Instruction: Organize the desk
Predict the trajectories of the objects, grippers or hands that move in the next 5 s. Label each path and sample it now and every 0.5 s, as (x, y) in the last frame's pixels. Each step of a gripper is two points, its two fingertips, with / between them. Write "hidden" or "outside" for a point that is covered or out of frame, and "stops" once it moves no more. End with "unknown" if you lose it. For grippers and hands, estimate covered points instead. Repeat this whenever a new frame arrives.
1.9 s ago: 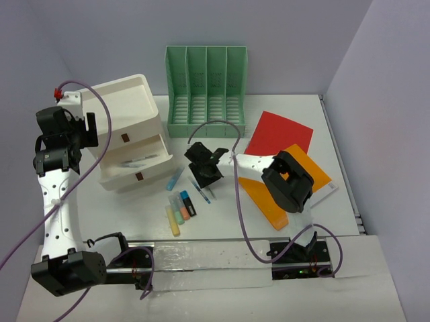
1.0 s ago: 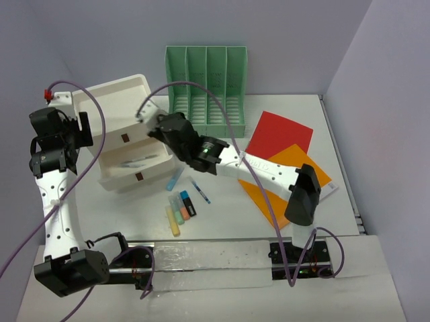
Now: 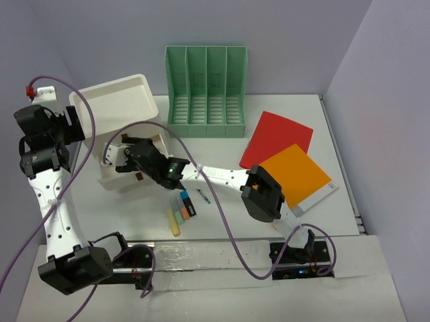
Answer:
blue pen: (200, 190) (200, 190) (200, 190) hidden hidden hidden hidden hidden hidden (142, 157) (139, 157)
robot's left gripper: (51, 131)/(76, 127) (108, 82)/(129, 90) (209, 167)/(207, 184) (208, 193)/(200, 206) (205, 185)/(199, 195) (205, 186)/(205, 186) (220, 158)/(220, 158) (157, 128)/(157, 128) (138, 150)/(141, 153) (123, 133)/(134, 140) (45, 123)/(64, 121)
robot's right gripper: (130, 154)/(134, 138) (202, 123)/(219, 117) (246, 154)/(261, 157) (245, 160)/(260, 163) (244, 164)/(258, 167) (248, 163)/(263, 165) (259, 155)/(275, 159) (250, 155)/(265, 157) (210, 162)/(224, 159) (177, 163)/(190, 159) (146, 182)/(158, 181)

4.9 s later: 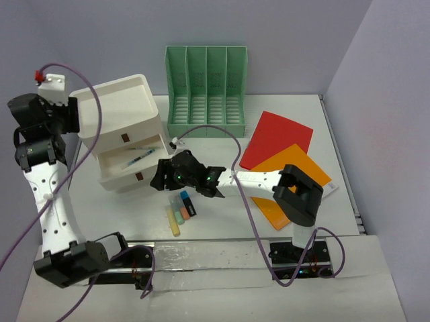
grey pen: (143, 148) (138, 142) (135, 136) (138, 132) (136, 137) (135, 141) (136, 141) hidden hidden hidden hidden
blue pen: (140, 158) (136, 152) (133, 147) (136, 144) (135, 145) (131, 151) hidden hidden hidden hidden hidden
white drawer cabinet: (120, 125) (117, 118) (115, 112) (115, 112) (115, 112) (116, 114) (117, 115) (119, 115) (123, 116) (124, 118) (125, 119)
white drawer with brown handle: (135, 164) (133, 155) (130, 147) (131, 146) (131, 147) (129, 149) (131, 148) (129, 144) (129, 141) (132, 144) (135, 146)
robot's left gripper: (53, 113)/(74, 115) (61, 131)/(76, 128) (68, 125)/(82, 122) (53, 90)/(72, 87) (66, 101)/(78, 99) (74, 100)/(77, 99) (76, 100)/(79, 99) (78, 100)/(81, 99) (85, 100)/(88, 100) (86, 100)/(88, 100) (85, 111)/(87, 109)
robot's right gripper: (151, 183)/(163, 181) (139, 170)/(150, 170) (132, 150)/(144, 149) (140, 152)/(152, 152) (137, 152)/(149, 151) (138, 155)/(150, 152) (130, 159)/(143, 155) (127, 157)/(137, 154) (132, 137)/(139, 136) (136, 152)/(146, 149) (131, 159)/(143, 157)

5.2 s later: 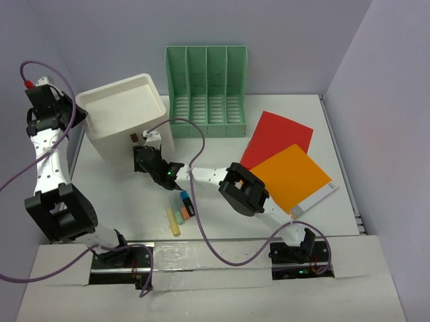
white drawer with brown handle: (140, 159) (142, 160) (141, 158) (141, 158) (145, 162) (149, 174) stops
robot's left gripper: (85, 115)/(87, 113) (85, 115)/(87, 113) (84, 115)/(87, 113) (84, 115)/(86, 113) (84, 115)/(86, 113) (84, 115)/(86, 114) (84, 115)/(86, 114) (79, 117)/(88, 108) (67, 107)/(84, 93) (61, 109)/(82, 96) (59, 111)/(81, 99)
robot's right gripper: (135, 159)/(148, 157) (142, 163)/(154, 159) (136, 161)/(145, 159) (143, 159)/(143, 159) (150, 168)/(150, 168) (152, 185)/(155, 183) (150, 180)/(166, 169) (177, 195)/(192, 184) (185, 202)/(198, 194) (187, 201)/(197, 194) (185, 203)/(195, 196)

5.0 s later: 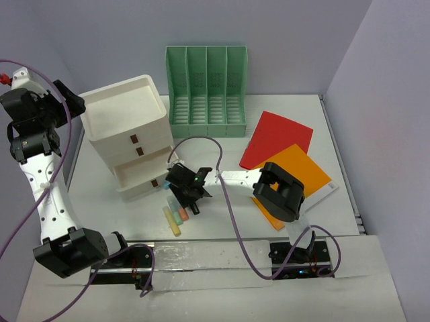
black marker with blue cap: (191, 202) (203, 192) hidden hidden hidden (148, 163) stops
yellow highlighter: (172, 221) (172, 221) (172, 221) (172, 221) (172, 221) (172, 221) (172, 221) (172, 221) hidden hidden (154, 158)
robot's left gripper: (59, 111)/(81, 99) (61, 112)/(83, 101) (70, 107)/(92, 100) (72, 109)/(94, 102) (115, 100)/(133, 109) (173, 197)/(169, 212) (170, 215)/(163, 227) (171, 216)/(165, 226) (172, 217)/(170, 220) (175, 214)/(174, 218) (148, 160)/(150, 163)
robot's right gripper: (185, 203)/(194, 196) (200, 194)/(205, 191) (151, 133)/(155, 127) (144, 162)/(149, 150) (169, 149)/(182, 138) (219, 161)/(233, 157) (220, 162)/(233, 159) (221, 164)/(235, 161) (222, 164)/(236, 161) (223, 165)/(236, 162) (220, 168)/(233, 165)

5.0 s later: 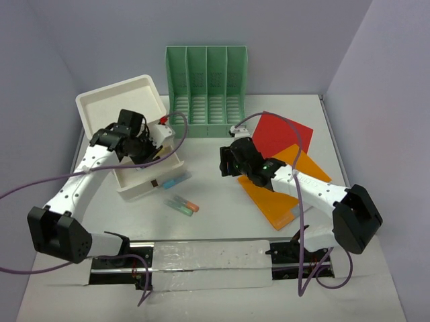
yellow highlighter: (154, 157) (151, 168) (148, 165) stops
orange highlighter: (186, 203) (186, 203) (186, 203) (186, 203) (189, 200) hidden hidden (148, 170) hidden (148, 170) (148, 170)
robot's left gripper: (148, 159)/(151, 162) (141, 161)/(148, 170) (118, 133)/(130, 140) (118, 134)/(130, 140) (117, 135)/(129, 141) (116, 134)/(129, 140) (111, 132)/(125, 139) (137, 141)/(148, 151) (180, 197)/(179, 219) (177, 197)/(172, 218) (177, 208)/(177, 208)
robot's right gripper: (220, 167)/(233, 164) (190, 188)/(201, 179) (179, 203)/(186, 192) (182, 205)/(189, 196) (187, 198)/(189, 194) (165, 158)/(168, 153) (144, 167)/(148, 152) (167, 170)/(176, 155) (221, 174)/(233, 167) (223, 177)/(235, 170) (223, 178)/(235, 172)

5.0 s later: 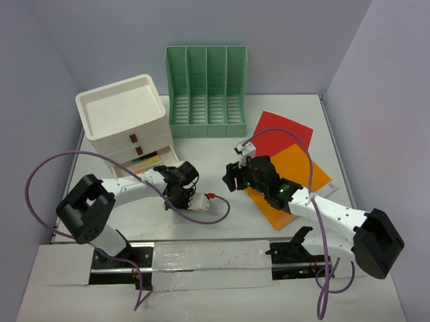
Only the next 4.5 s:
green highlighter: hidden hidden hidden (134, 160) (136, 172) stops
robot's left gripper: (177, 208)/(177, 208) (178, 178)/(178, 180) (127, 145)/(129, 146) (130, 153)/(130, 153) (130, 155)/(133, 157) (111, 134)/(118, 138) (112, 137)/(120, 141) stops
robot's right gripper: (223, 178)/(235, 172) (223, 179)/(235, 173) (218, 176)/(228, 171) (214, 178)/(224, 173) (194, 179)/(205, 170) (180, 191)/(187, 176) (181, 187)/(189, 172) (180, 188)/(187, 174) (185, 201)/(190, 187) (189, 188)/(198, 176)

